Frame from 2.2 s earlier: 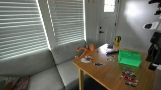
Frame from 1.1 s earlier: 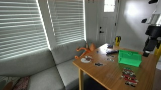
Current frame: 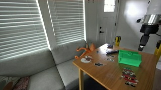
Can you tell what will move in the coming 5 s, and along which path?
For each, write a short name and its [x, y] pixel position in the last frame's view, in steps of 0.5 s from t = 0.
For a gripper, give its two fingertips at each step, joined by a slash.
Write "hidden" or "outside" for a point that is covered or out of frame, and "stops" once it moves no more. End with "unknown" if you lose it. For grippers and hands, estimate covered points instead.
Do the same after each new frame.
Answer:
gripper: [141, 48]/[140, 51] [137, 47]/[139, 50] [136, 50]/[139, 52] [135, 52]/[139, 53] [134, 52]/[138, 52] [134, 53]/[137, 53] [133, 52]/[136, 52] [132, 53]/[135, 52] [131, 52]/[134, 52] [131, 52]/[132, 52] [131, 51]/[132, 52]

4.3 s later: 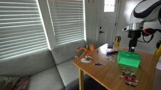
green plastic box: [129, 59] [129, 59] [129, 59] [129, 59] [128, 59] [127, 60] [126, 61] stops
gripper: [131, 52]/[132, 52] [131, 51]/[132, 52] [132, 51]/[133, 52] [133, 53]/[135, 54] [133, 53]/[135, 54] [131, 54]/[134, 56] [129, 53]/[132, 56] [128, 54]/[131, 57] [127, 54]/[130, 57] [129, 50]/[132, 54] [132, 53]/[134, 56]

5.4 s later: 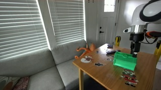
green plastic box: [125, 61] [124, 61] [123, 61] [123, 62] [122, 62] [122, 62] [121, 62] [120, 63] stops
gripper: [132, 54]/[135, 57] [132, 55]/[134, 57] [131, 55]/[133, 58] [130, 56]/[133, 59] [128, 55]/[131, 59] [127, 55]/[129, 59] [126, 56]/[128, 60] [125, 56]/[127, 61] [124, 56]/[127, 62] [124, 57]/[126, 62] [124, 57]/[126, 63]

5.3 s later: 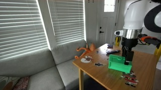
green plastic box: [120, 64] [120, 64] [120, 64] [119, 63] [118, 61] [117, 59] [116, 56] stops
gripper: [124, 57]/[126, 64] [123, 58]/[126, 65] [123, 58]/[126, 66] [123, 57]/[126, 64] [122, 56]/[125, 64] [120, 52]/[123, 60] [120, 50]/[123, 58] [120, 50]/[123, 58] [117, 48]/[121, 58] [118, 47]/[122, 56] [119, 49]/[124, 57]

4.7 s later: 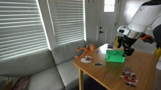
gripper: [119, 48]/[123, 56] [119, 50]/[124, 58] [119, 50]/[123, 57] [118, 50]/[122, 56] [120, 50]/[124, 56] [119, 51]/[124, 58] [118, 50]/[124, 59] [119, 47]/[124, 55] [118, 49]/[123, 56] [116, 52]/[122, 59] [115, 50]/[120, 56]

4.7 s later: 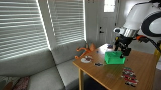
green plastic box: [115, 58] [115, 58] [115, 58] [115, 58] [115, 59] [115, 60] [116, 62] [116, 62] [117, 63] stops
gripper: [116, 51]/[121, 58] [115, 49]/[120, 56] [115, 51]/[120, 58] [115, 51]/[121, 58] [115, 52]/[121, 60] [115, 54]/[121, 60] [115, 55]/[119, 58] [117, 57]/[117, 57] [118, 57]/[118, 57] [118, 52]/[122, 57] [120, 54]/[126, 63]

